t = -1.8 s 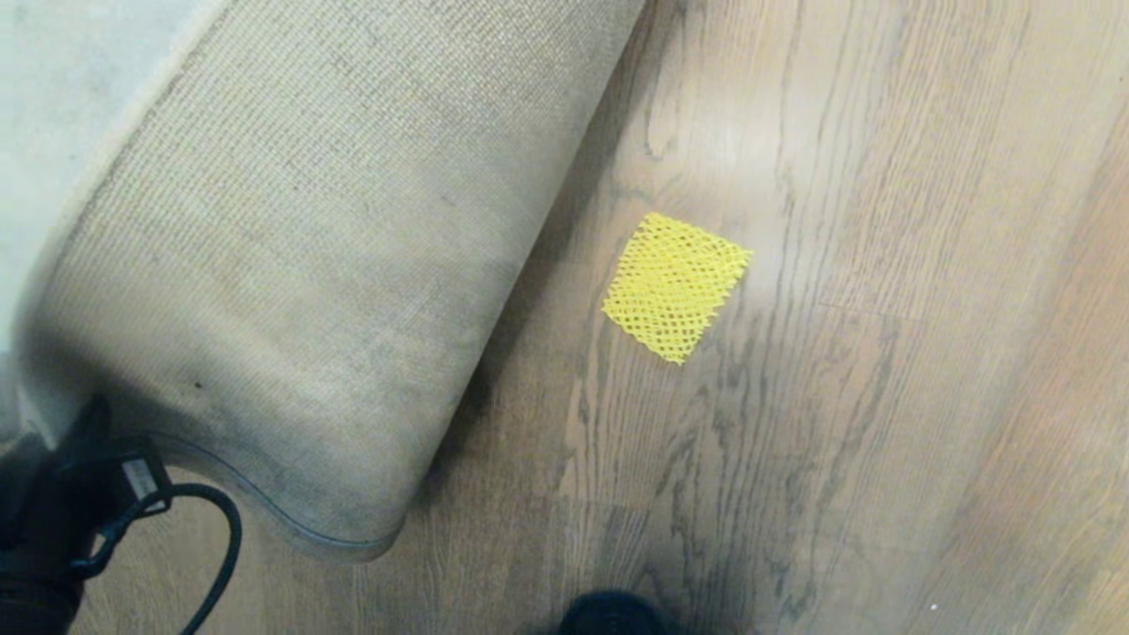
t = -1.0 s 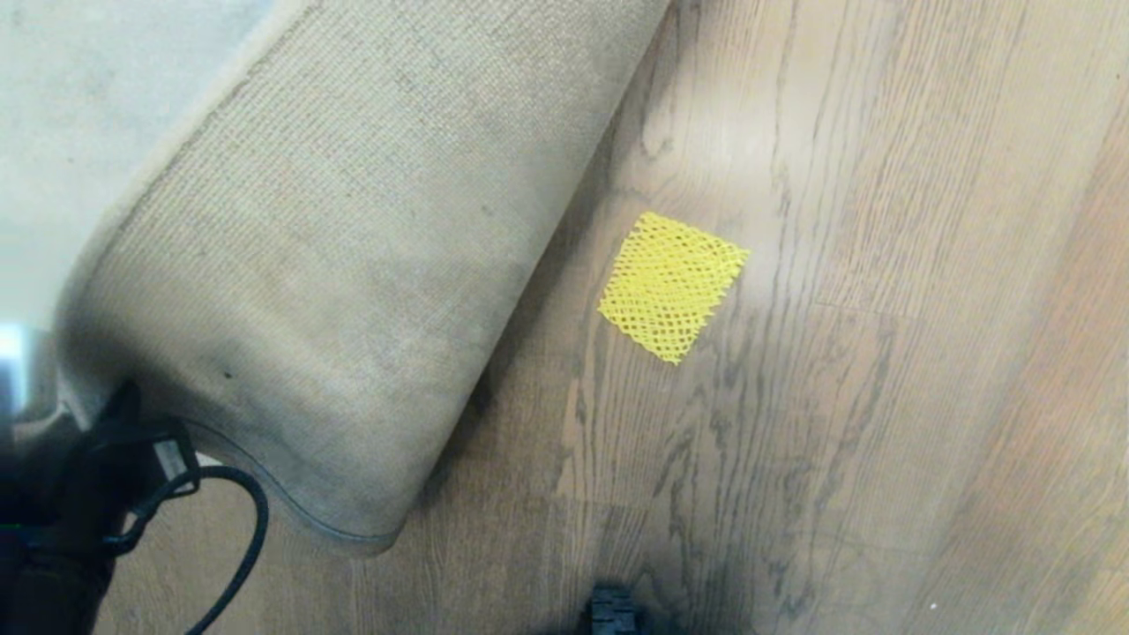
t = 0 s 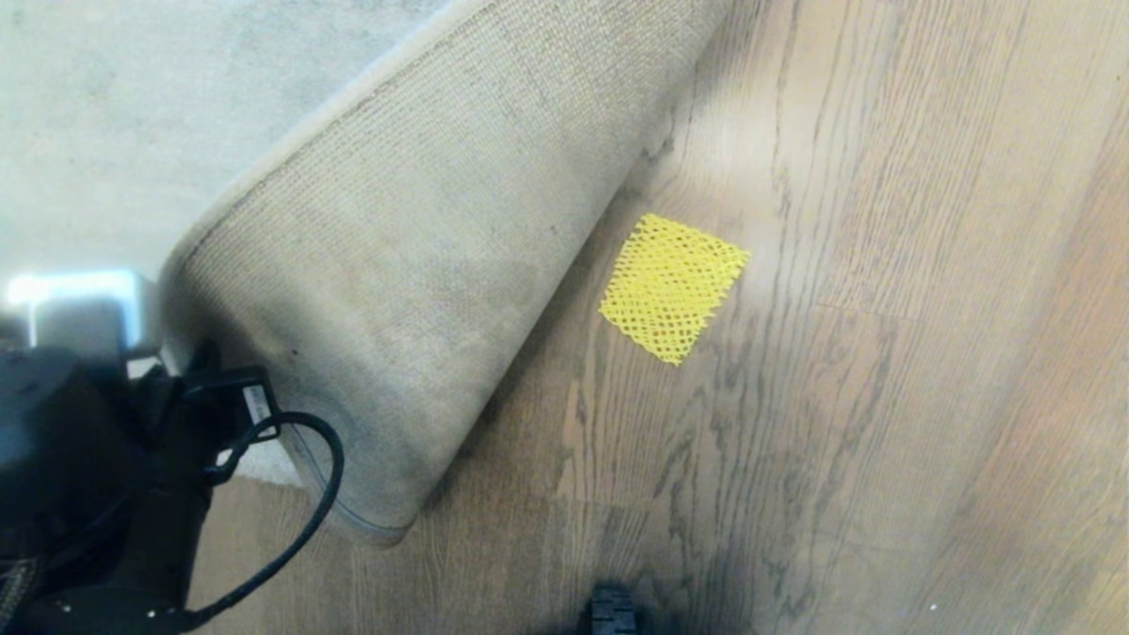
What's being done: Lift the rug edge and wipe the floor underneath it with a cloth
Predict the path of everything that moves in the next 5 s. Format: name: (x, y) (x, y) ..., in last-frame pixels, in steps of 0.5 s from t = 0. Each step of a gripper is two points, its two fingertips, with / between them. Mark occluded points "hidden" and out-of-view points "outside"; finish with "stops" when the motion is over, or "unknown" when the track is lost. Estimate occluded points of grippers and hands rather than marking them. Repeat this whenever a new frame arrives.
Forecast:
robot's left gripper: (197, 362)/(213, 360) (209, 364)/(224, 362) (214, 365)/(229, 363) (226, 368)/(241, 366) (230, 369)/(244, 367) (231, 370)/(246, 368) (233, 371)/(247, 369) (239, 373)/(252, 371) (243, 375)/(257, 373) (250, 379)/(263, 377) (253, 381)/(267, 379)
robot's right gripper: outside outside (1030, 541)/(1031, 540) (829, 481)/(830, 480) (705, 376)/(707, 375) (675, 389)/(702, 379) (643, 381)/(701, 362) (619, 365)/(691, 341) (624, 360)/(701, 334) (637, 355)/(715, 332) (624, 343)/(702, 324)

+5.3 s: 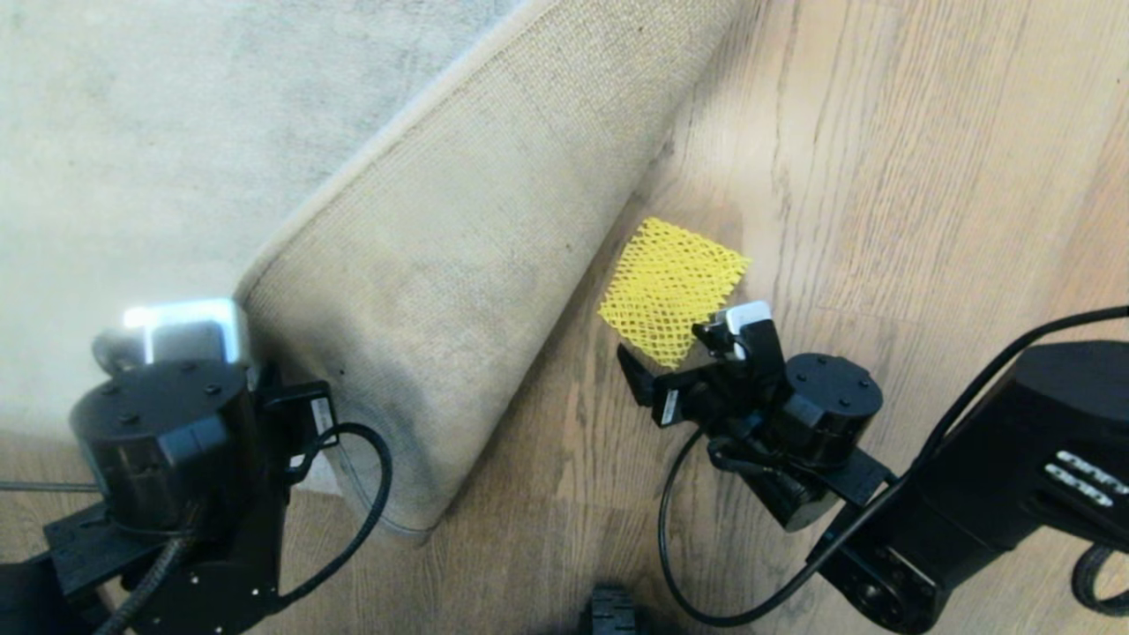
yellow mesh cloth: (672, 291) (671, 294) (654, 293) (654, 293) (656, 292) (658, 290) (659, 289) (665, 289) (713, 282) (772, 254) (838, 235)
robot's right gripper: (621, 345)/(698, 327) (622, 349)/(693, 332) (651, 339)/(661, 337) (663, 334)/(664, 334) (685, 308)/(687, 307) (669, 326)/(670, 325) (633, 317)/(635, 317) (644, 315)/(646, 315) (707, 303)/(708, 303) (779, 275)/(781, 275) (834, 257)/(836, 258)

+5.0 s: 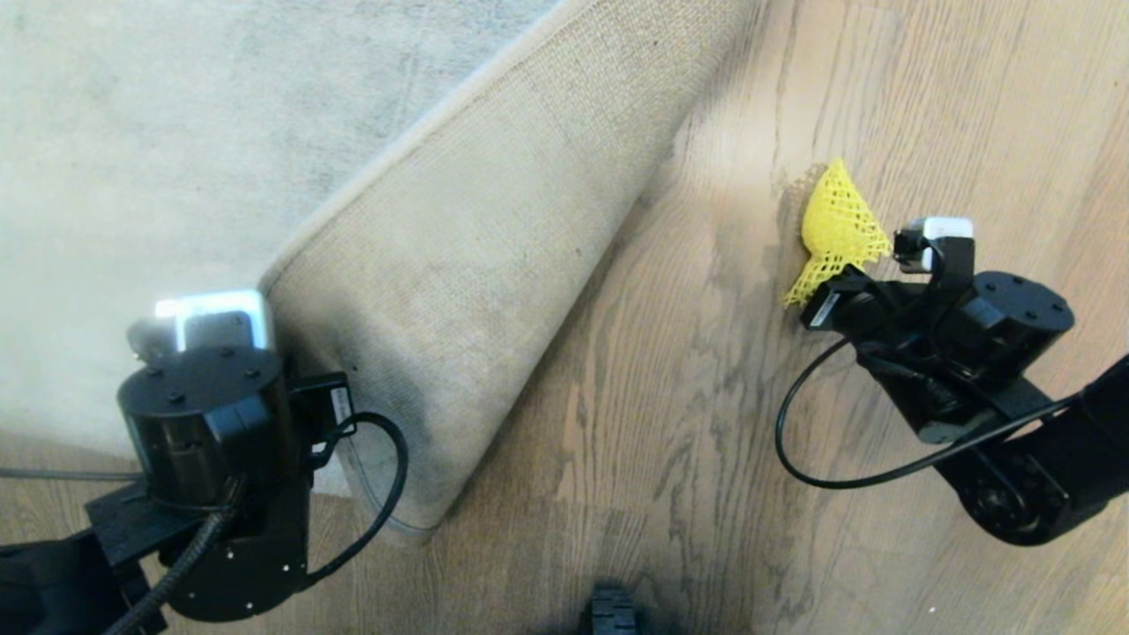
yellow mesh cloth: (838, 235) (840, 228) (840, 228) (840, 228) (841, 228) (835, 226) (856, 213) (866, 207) (847, 196) (849, 182) (861, 168)
robot's right gripper: (834, 257)/(836, 258) (844, 246)/(845, 246) (831, 256)/(864, 252) (788, 250)/(856, 238) (775, 259)/(857, 240) (756, 259)/(841, 237) (769, 243)/(855, 224) (781, 235)/(864, 218) (807, 227)/(834, 221) (819, 217)/(822, 216) (838, 194)/(841, 193)

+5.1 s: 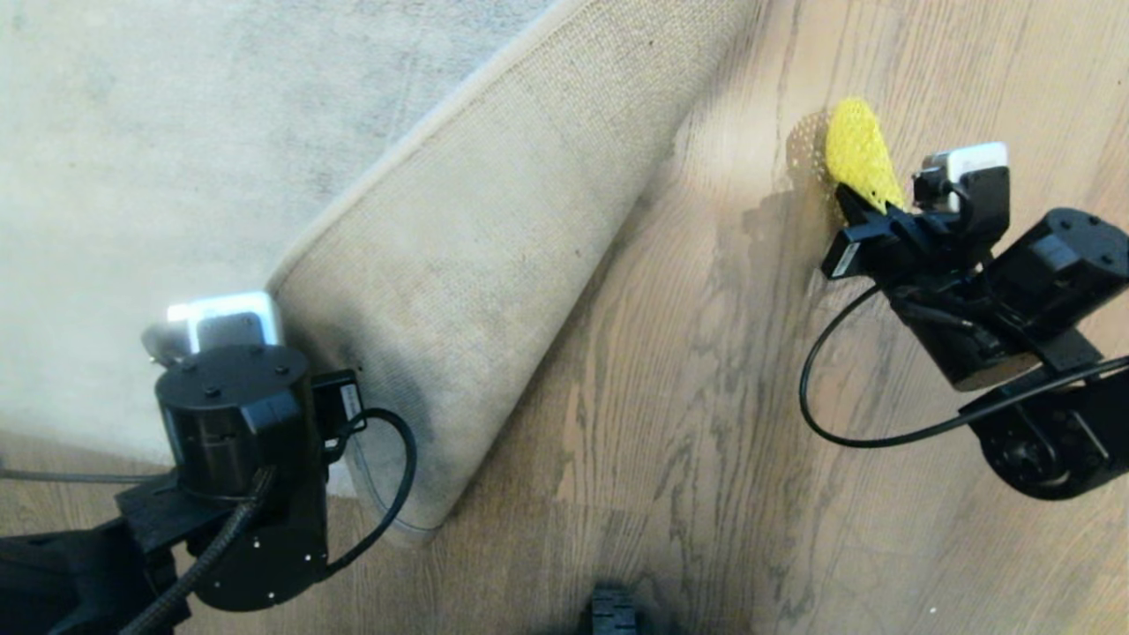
yellow mesh cloth: (864, 164) (910, 152) (937, 145) hidden hidden hidden (1124, 575) hidden hidden (1127, 554) (1127, 554)
robot's left gripper: (282, 377)/(294, 374) (286, 356)/(298, 353) (284, 354)/(297, 351) (285, 355)/(297, 352) (283, 356)/(296, 353) (283, 356)/(296, 353) (283, 356)/(295, 353) (283, 356)/(296, 353) (288, 354)/(300, 351) (294, 356)/(307, 353) (297, 360)/(310, 358)
robot's right gripper: (846, 185)/(849, 185) (881, 172)/(885, 171) (950, 186)/(954, 186) outside outside outside outside outside stops

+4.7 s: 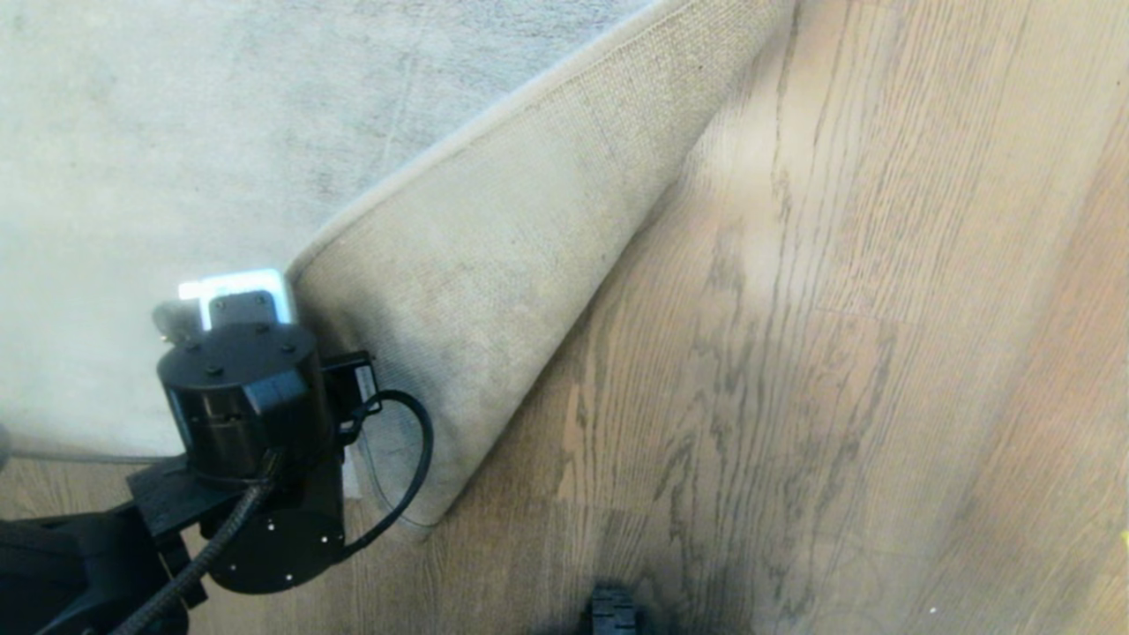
light grey rug: (323, 219) (323, 219) (325, 219) (332, 217) (342, 213) (358, 213) (374, 212) stops
robot's left gripper: (296, 357)/(309, 355) (297, 361)/(310, 358) (298, 362)/(311, 359) (317, 356)/(329, 354) (311, 344)/(324, 341) (285, 353)/(351, 339) (261, 348)/(369, 320) (223, 329)/(349, 288) (194, 305)/(337, 261) (164, 296)/(315, 247) (138, 282)/(296, 230)

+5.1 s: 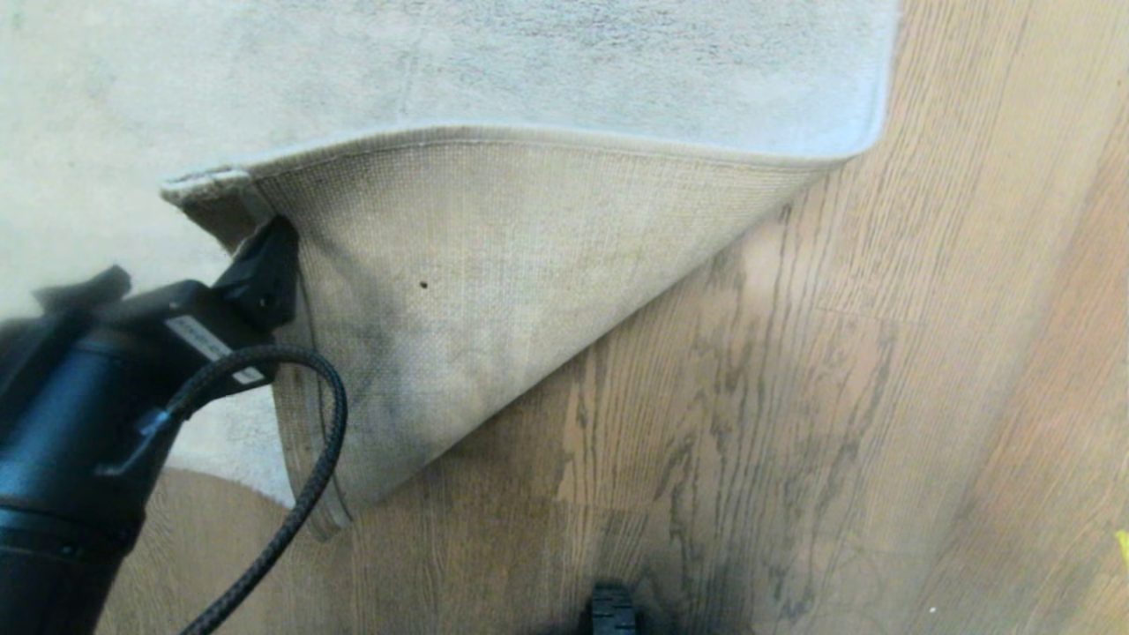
light grey rug: (367, 208) (386, 223) (404, 237) (422, 250) stops
robot's left gripper: (139, 283)/(296, 232) (170, 307)/(322, 266) (181, 349)/(322, 333) (193, 388)/(335, 398) (223, 404)/(345, 423) (292, 433)/(296, 434) (297, 466)/(301, 467) (341, 438)/(344, 439) (247, 429)/(250, 430) (75, 547)/(78, 547) (61, 606)/(64, 606)

